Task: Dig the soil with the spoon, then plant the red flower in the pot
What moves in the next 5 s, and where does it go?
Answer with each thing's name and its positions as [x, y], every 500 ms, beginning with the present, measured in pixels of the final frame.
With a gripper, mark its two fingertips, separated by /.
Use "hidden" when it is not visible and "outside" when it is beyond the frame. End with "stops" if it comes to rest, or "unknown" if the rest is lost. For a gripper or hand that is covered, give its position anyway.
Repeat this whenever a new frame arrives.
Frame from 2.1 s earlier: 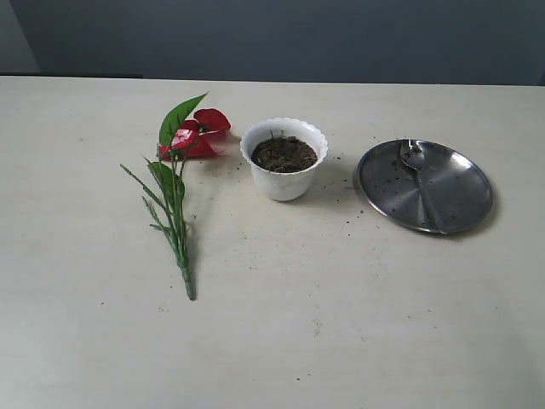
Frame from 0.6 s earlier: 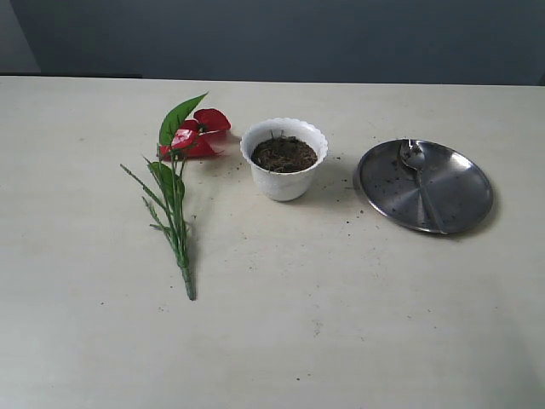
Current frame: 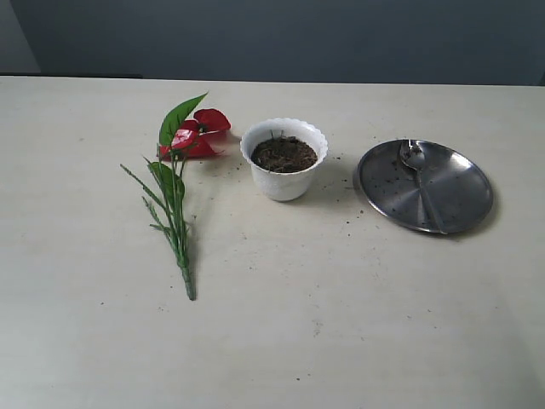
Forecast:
robot's left gripper: outside outside outside outside outside outside outside outside [73, 37]/[143, 45] [84, 46]/[152, 52] [98, 74]/[162, 80]

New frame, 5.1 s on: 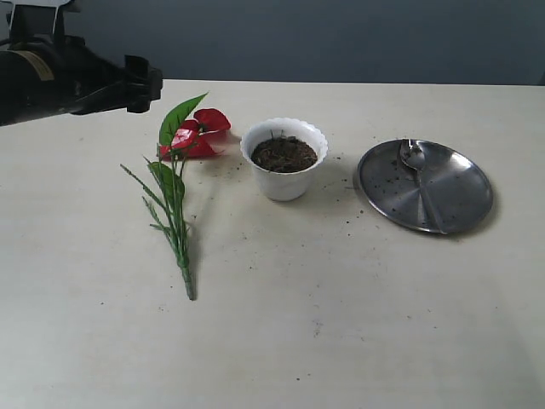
robot's left gripper: [98, 72]/[162, 79] [99, 97]/[161, 105] [124, 146]/[184, 147] [128, 127]/[190, 127] [114, 123]/[179, 122] [108, 158]/[173, 157] [123, 187]/[188, 191] [117, 204]/[184, 204] [131, 205]/[197, 198] [133, 216]/[197, 210] [138, 216]/[200, 208]

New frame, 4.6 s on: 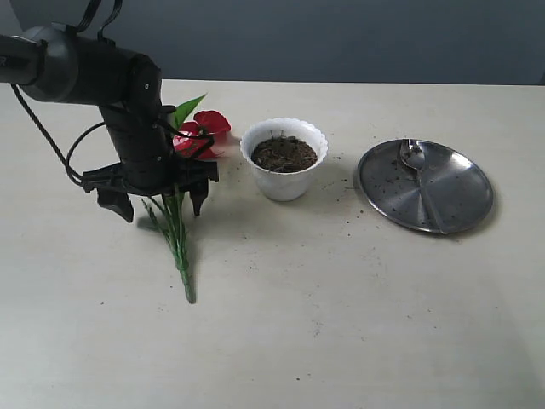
red artificial flower with green leaves: [178, 176] [177, 176] [176, 176] [176, 176] [175, 178] [174, 181] [172, 160] [173, 114] [184, 51] [182, 27] [209, 19]
robot's left gripper: [134, 220]/[198, 214] [137, 218]/[199, 211] [135, 219]/[197, 213] [136, 220]/[197, 213] [148, 219]/[187, 215] [164, 216]/[171, 216] [161, 206]/[167, 206] [167, 147]/[173, 146] [192, 66]/[199, 65] [193, 39]/[199, 39] outside

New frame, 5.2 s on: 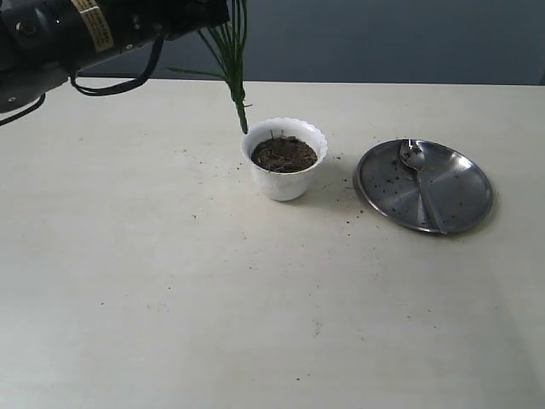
red artificial flower with green leaves: [228, 17] [230, 13] [237, 9] [241, 11] [245, 15] [248, 25] [250, 21] [261, 12] [282, 14] [296, 18] [298, 24]
robot's left gripper: outside outside outside outside outside [277, 23]/[279, 27] [278, 11]/[280, 14] outside outside/[327, 0] outside [330, 25]/[332, 29]

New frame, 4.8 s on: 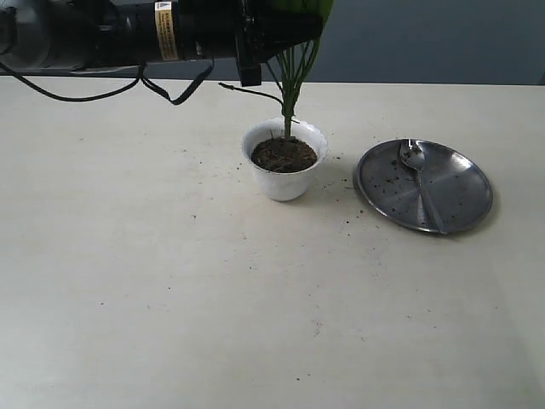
red artificial flower with green leaves: [297, 21] [300, 28] [286, 35] [294, 39] [295, 47] [295, 54] [295, 61] [294, 66] [288, 65] [285, 66] [295, 69]
robot's left gripper: [329, 15]/[331, 19] [331, 30]/[333, 35] [312, 40]/[314, 43] [326, 41]/[328, 45] [324, 56]/[326, 60] [323, 67]/[325, 70] [323, 73]/[324, 77] [323, 84]/[325, 87] [314, 85]/[315, 88] stops

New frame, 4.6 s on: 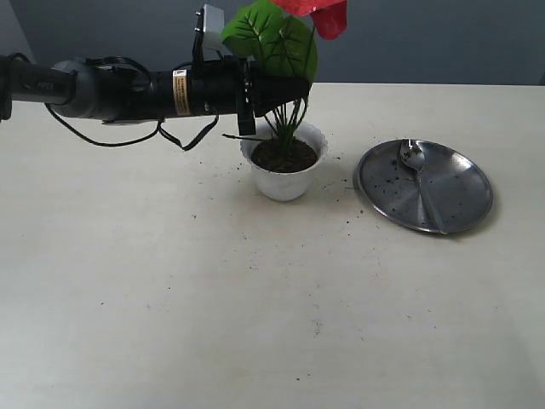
red artificial flower with green leaves: [284, 66] [298, 70] [312, 73] [317, 73] [307, 69] [299, 67] [299, 67] [298, 67] [298, 68] stops
robot's left gripper: [313, 88]/[314, 91] [311, 90]/[312, 93] [309, 93]/[310, 95] [331, 116]/[331, 119] [315, 112]/[315, 114] [313, 112]/[314, 114] [313, 114]/[314, 115] [312, 116]/[313, 117] stops

